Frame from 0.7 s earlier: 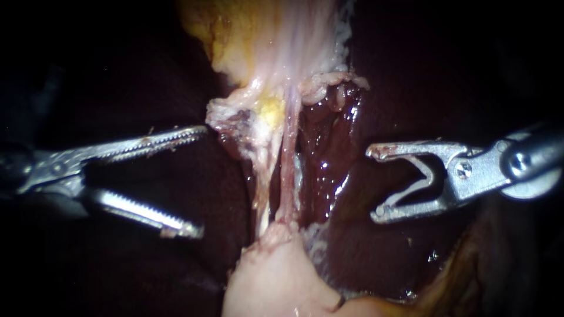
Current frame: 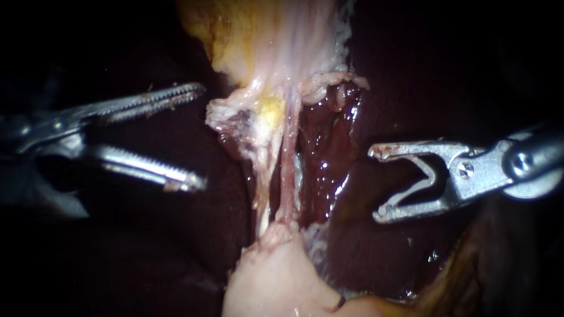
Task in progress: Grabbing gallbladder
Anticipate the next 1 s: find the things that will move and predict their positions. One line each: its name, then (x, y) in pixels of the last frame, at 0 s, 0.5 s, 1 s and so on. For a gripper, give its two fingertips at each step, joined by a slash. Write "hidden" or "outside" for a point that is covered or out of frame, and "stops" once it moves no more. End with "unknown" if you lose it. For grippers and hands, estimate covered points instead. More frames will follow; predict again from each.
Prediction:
left gripper: (204, 89)/(205, 184) (234, 95)/(241, 147) (233, 104)/(234, 121)

